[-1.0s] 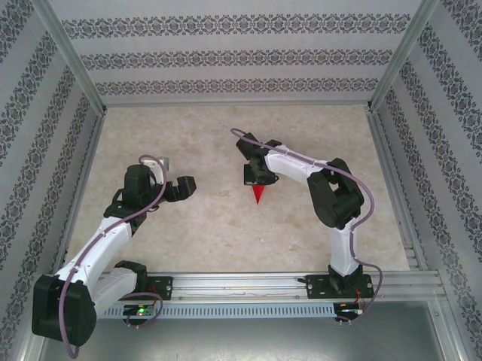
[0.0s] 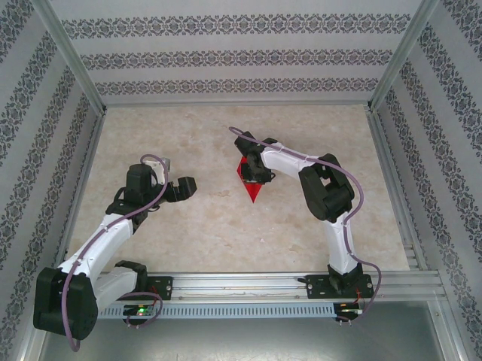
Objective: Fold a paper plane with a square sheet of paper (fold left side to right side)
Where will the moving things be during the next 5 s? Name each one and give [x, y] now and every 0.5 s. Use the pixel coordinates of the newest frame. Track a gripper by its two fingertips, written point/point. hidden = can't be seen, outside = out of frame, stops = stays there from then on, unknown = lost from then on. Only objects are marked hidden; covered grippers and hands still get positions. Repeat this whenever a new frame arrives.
robot's left gripper: [173, 185]/[194, 183] [173, 185]/[194, 182] [175, 185]/[195, 183] [174, 185]/[194, 183] [167, 182]/[188, 178] [151, 176]/[175, 171] [134, 175]/[161, 168] [129, 180]/[157, 174] [131, 182]/[159, 178] [139, 175]/[166, 175] [150, 175]/[175, 179]
robot's right gripper: [251, 182]/[256, 182] [253, 182]/[261, 183] [253, 183]/[261, 183] [253, 182]/[261, 182] [249, 177]/[262, 177] [261, 183]/[283, 183] [301, 180]/[329, 186] [332, 175]/[360, 183] [317, 171]/[343, 173] [313, 167]/[338, 168] [314, 163]/[339, 164]

